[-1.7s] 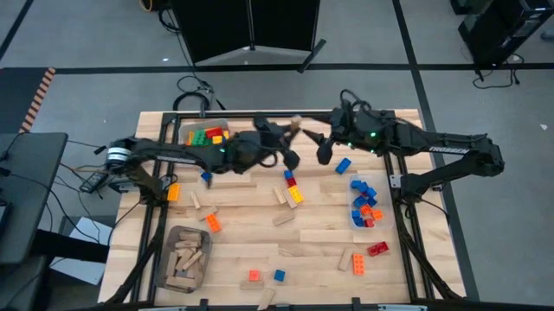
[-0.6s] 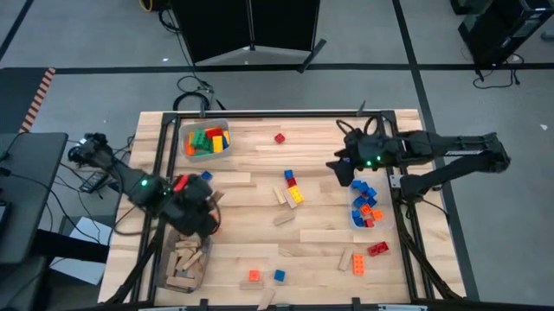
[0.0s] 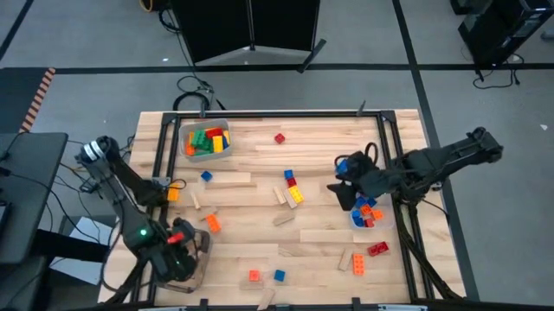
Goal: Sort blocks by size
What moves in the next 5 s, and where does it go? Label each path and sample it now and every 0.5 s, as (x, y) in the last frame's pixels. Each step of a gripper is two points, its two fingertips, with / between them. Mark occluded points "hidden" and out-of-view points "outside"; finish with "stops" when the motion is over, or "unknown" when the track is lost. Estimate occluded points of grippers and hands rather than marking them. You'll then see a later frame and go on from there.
wooden block: (345, 259) (345, 259) (345, 259) (345, 259) hidden hidden hidden hidden hidden hidden (308, 170)
robot's left gripper: (183, 251)/(185, 254) (183, 260)/(187, 265) (185, 261)/(189, 266) (197, 248)/(200, 253) (210, 243)/(212, 249) (222, 235)/(224, 242) (223, 236)/(225, 243) (224, 237)/(226, 244) (232, 225)/(234, 231) (269, 191)/(272, 199) (270, 155)/(276, 161)
robot's right gripper: (327, 187)/(335, 177) (321, 197)/(330, 187) (321, 202)/(329, 192) (309, 214)/(315, 203) (326, 248)/(329, 234) (352, 265)/(346, 254) (351, 265)/(342, 254) (348, 262)/(344, 256) (326, 224)/(327, 217) (313, 182)/(317, 175) (298, 172)/(301, 164)

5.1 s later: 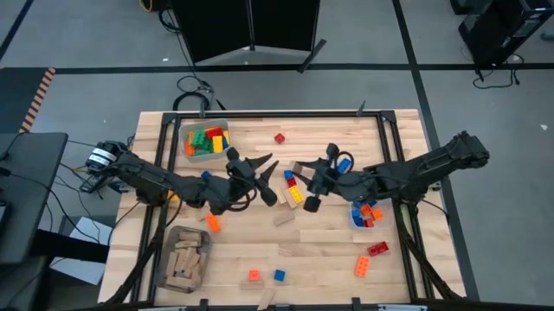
wooden block: (303, 170) (298, 151) (298, 150) (296, 151) (293, 151) (293, 148) (293, 148) (290, 146) (268, 160) (247, 175) hidden
robot's left gripper: (272, 155)/(278, 161) (280, 149)/(285, 156) (285, 147)/(289, 154) (285, 143)/(290, 149) (289, 140)/(294, 146) (290, 137)/(295, 143) (292, 142)/(297, 148) (293, 143)/(295, 146) (264, 140)/(267, 143) (246, 181)/(249, 184) (209, 217)/(212, 219)
robot's right gripper: (293, 170)/(296, 163) (290, 151)/(294, 144) (290, 149)/(294, 143) (288, 152)/(292, 145) (284, 152)/(288, 145) (291, 148)/(296, 142) (290, 149)/(294, 143) (289, 153)/(296, 144) (303, 163)/(310, 154) (294, 206)/(297, 196) (301, 228)/(304, 219)

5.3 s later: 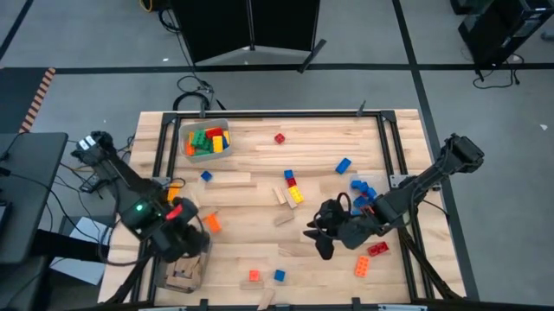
robot's left gripper: (196, 232)/(198, 234) (182, 247)/(186, 250) (186, 257)/(191, 261) (183, 251)/(190, 256) (189, 246)/(196, 253) (211, 237)/(216, 244) (233, 208)/(239, 216) (232, 184)/(236, 192) (218, 155)/(223, 163) (202, 160)/(213, 168) (199, 169)/(217, 177)
robot's right gripper: (304, 233)/(307, 225) (309, 240)/(313, 234) (308, 239)/(312, 233) (308, 239)/(312, 233) (308, 239)/(311, 232) (300, 222)/(304, 214) (290, 204)/(296, 190) (288, 187)/(295, 174) (287, 177)/(297, 167) (288, 184)/(296, 175) (291, 197)/(298, 186)

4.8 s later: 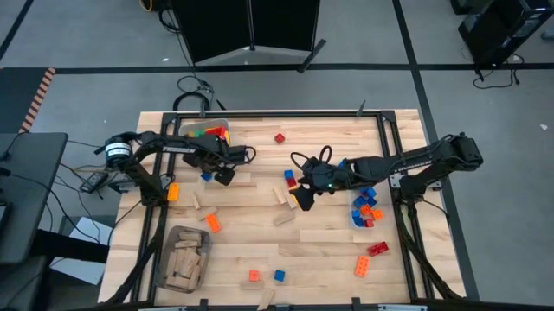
small blue brick: (206, 176) (206, 176) (206, 176) (207, 176) (215, 173) (251, 154) (287, 136) (311, 127) (317, 131) stops
robot's left gripper: (199, 166)/(215, 176) (200, 170)/(218, 176) (199, 173)/(216, 179) (204, 173)/(215, 177) (208, 173)/(216, 176) (239, 168)/(245, 171) (303, 126)/(306, 128) (314, 125)/(317, 125) stops
robot's right gripper: (290, 192)/(297, 182) (292, 201)/(298, 189) (292, 201)/(298, 189) (292, 197)/(299, 186) (298, 199)/(305, 187) (326, 192)/(334, 182) (330, 184)/(339, 176) (320, 152)/(332, 144) (317, 148)/(332, 136) (311, 137)/(324, 126) (313, 131)/(319, 125)

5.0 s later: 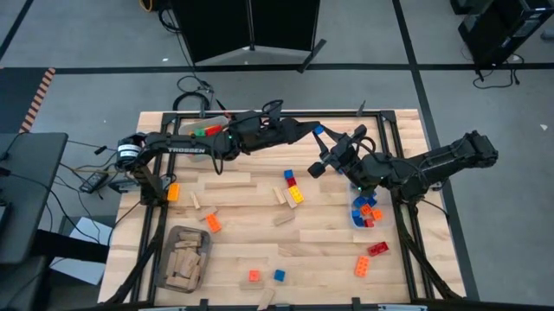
small blue brick: (319, 130) (333, 132) (336, 161) hidden hidden hidden hidden (371, 215) stops
robot's left gripper: (318, 125)/(319, 124) (314, 109)/(316, 112) (314, 114)/(316, 123) (311, 124)/(314, 133) (279, 133)/(282, 145) (261, 156)/(264, 169) (259, 180)/(260, 195) (257, 196)/(257, 211) (257, 197)/(257, 212) (256, 197)/(257, 212) (261, 195)/(262, 210)
robot's right gripper: (313, 131)/(319, 125) (329, 135)/(335, 130) (345, 153)/(351, 147) (338, 199)/(341, 195) (368, 206)/(372, 202) (364, 215)/(373, 206) (369, 229)/(373, 213) (382, 254)/(374, 238) (381, 262)/(370, 245) (379, 257)/(370, 242) (378, 256)/(374, 248)

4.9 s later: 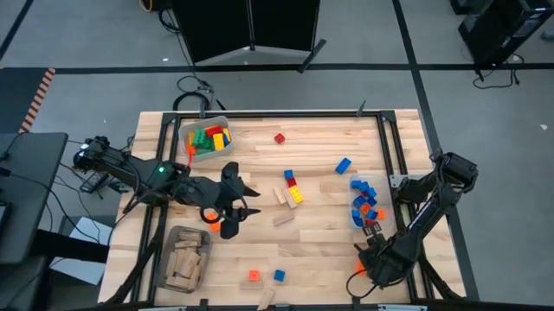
long red brick: hidden hidden (347, 186) (319, 141) (304, 138) (299, 140) (299, 141) (276, 122) hidden hidden hidden
robot's left gripper: (259, 195)/(260, 211) (269, 192)/(268, 209) (271, 165)/(273, 182) (297, 144)/(304, 159) (299, 134)/(307, 148) (301, 136)/(307, 149) (299, 136)/(304, 145) (279, 120)/(284, 125) (233, 112)/(238, 116) (207, 137)/(210, 141) (202, 139)/(208, 147)
robot's right gripper: (378, 256)/(374, 248) (375, 254)/(373, 244) (343, 181)/(347, 172) (313, 132)/(321, 124) (297, 141)/(303, 132) (292, 144)/(298, 135) (293, 140)/(300, 130) (305, 136)/(318, 121) (312, 148)/(324, 134) (311, 153)/(321, 140) (311, 152)/(321, 141)

